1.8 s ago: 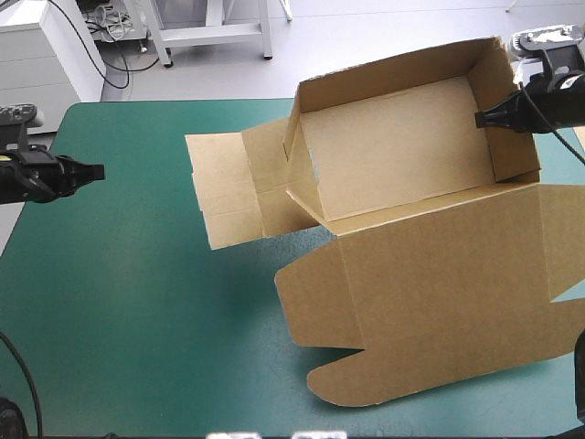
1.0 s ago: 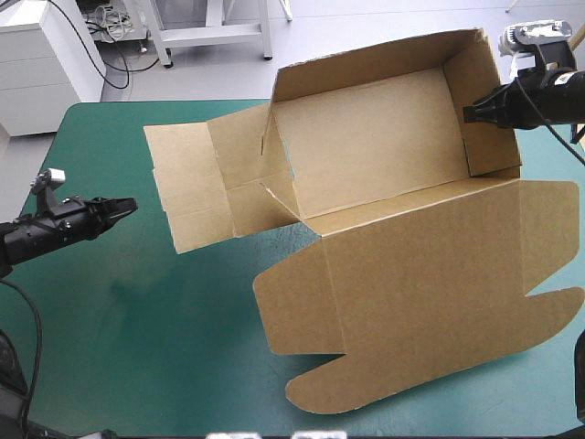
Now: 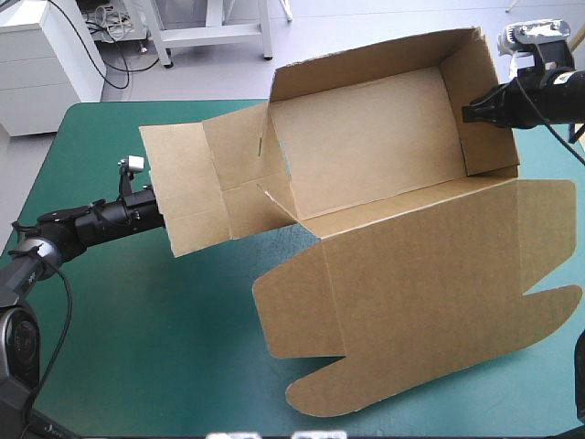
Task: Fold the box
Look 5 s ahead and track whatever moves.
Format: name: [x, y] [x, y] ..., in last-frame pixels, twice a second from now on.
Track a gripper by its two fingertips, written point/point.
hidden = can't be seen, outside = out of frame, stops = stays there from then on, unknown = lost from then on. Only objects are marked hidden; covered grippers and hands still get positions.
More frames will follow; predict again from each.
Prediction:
brown cardboard box: [374, 220] [381, 215] [388, 210] [388, 202] [383, 192] [378, 181] [354, 176] [330, 171] [328, 169] [334, 181] [339, 224]
left gripper: [218, 194]/[218, 198] [238, 176]/[238, 180] [259, 159]/[259, 163] [269, 148]/[269, 148] [274, 142]/[273, 135] [278, 135]/[277, 121] [265, 116]/[253, 114] [253, 96]/[229, 107] [239, 94]/[227, 100] [236, 105]/[231, 107] [243, 137]/[238, 138]
right gripper: [478, 106]/[484, 105] [478, 103]/[484, 102] [478, 99]/[484, 98] [472, 97]/[478, 96] [461, 94]/[467, 94] [450, 92]/[456, 91] [424, 89]/[431, 89] [399, 87]/[405, 86] [396, 85]/[402, 85] [401, 95]/[408, 95] [403, 128]/[409, 128]

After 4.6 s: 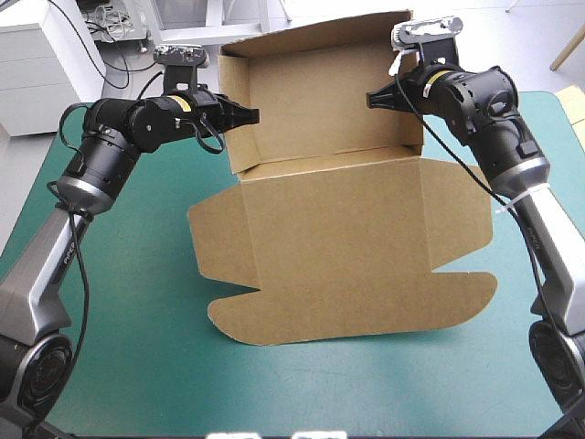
brown cardboard box: [336, 187] [340, 240] [330, 259] [320, 278] [310, 284] [313, 273] stops
left gripper: [238, 110]/[232, 112] [246, 148]/[240, 149] [246, 165]/[241, 165] [247, 180]/[241, 180] [261, 184]/[231, 180] [256, 178]/[225, 172] [244, 158]/[211, 152] [214, 150]/[179, 141] [190, 234]/[157, 222] [185, 248]/[151, 235] [181, 261]/[146, 248]
right gripper: [403, 101]/[409, 101] [403, 139]/[409, 139] [394, 162]/[400, 161] [384, 184]/[391, 183] [367, 194]/[395, 187] [360, 185]/[399, 176] [373, 156]/[412, 148] [383, 146]/[423, 138] [371, 160]/[409, 154] [377, 169]/[399, 166] [384, 178]/[391, 177]

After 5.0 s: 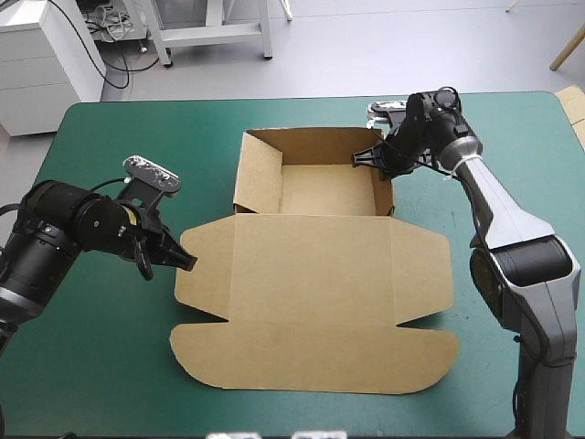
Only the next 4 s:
brown cardboard box: [314, 272] [356, 270] [434, 233] [480, 228] [490, 231] stops
left gripper: [181, 261]/[146, 248] [181, 261]/[146, 248] [181, 261]/[146, 248] [182, 260]/[147, 247] [182, 259]/[147, 246] [182, 258]/[148, 245] [184, 257]/[149, 244] [173, 294]/[151, 275] [168, 338]/[154, 314]
right gripper: [383, 178]/[390, 177] [398, 163]/[404, 162] [487, 128]/[494, 128] [563, 139]/[570, 139] [574, 145]/[580, 145] [577, 129]/[583, 129] [557, 108]/[576, 109] [477, 177]/[511, 175] [460, 298]/[494, 294]

